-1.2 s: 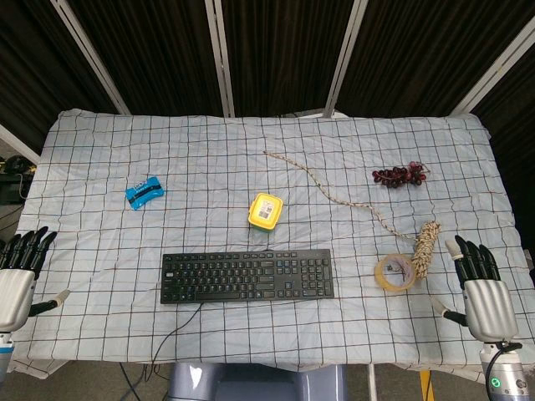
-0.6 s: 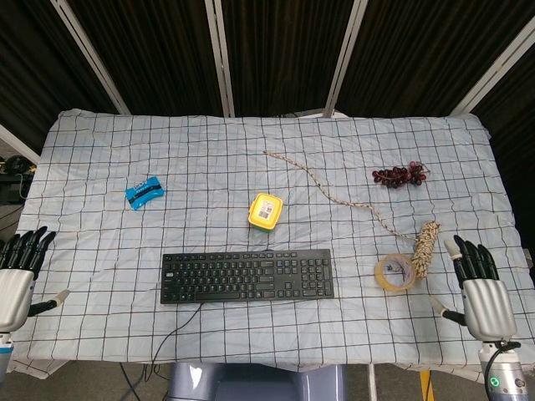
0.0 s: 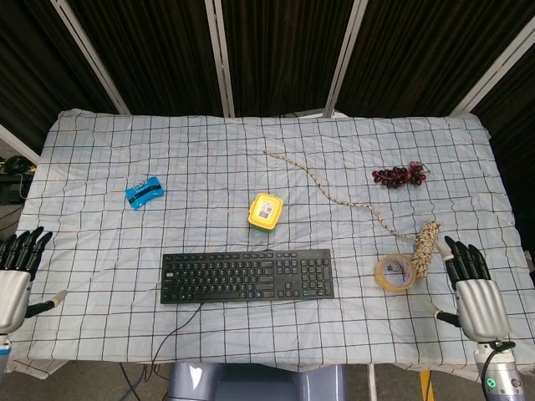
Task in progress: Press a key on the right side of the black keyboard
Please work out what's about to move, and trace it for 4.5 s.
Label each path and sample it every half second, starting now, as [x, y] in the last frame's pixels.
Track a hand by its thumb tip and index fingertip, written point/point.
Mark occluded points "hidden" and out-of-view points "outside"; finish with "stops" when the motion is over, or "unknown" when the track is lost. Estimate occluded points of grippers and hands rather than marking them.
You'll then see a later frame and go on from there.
right hand: [425, 302]/[436, 241] [401, 301]/[405, 245] [361, 298]/[355, 250] [325, 294]/[316, 256] [318, 289]/[308, 259] [315, 289]/[306, 261] [313, 289]/[303, 262] [312, 289]/[303, 261] [312, 286]/[303, 259] [333, 275]/[327, 234]

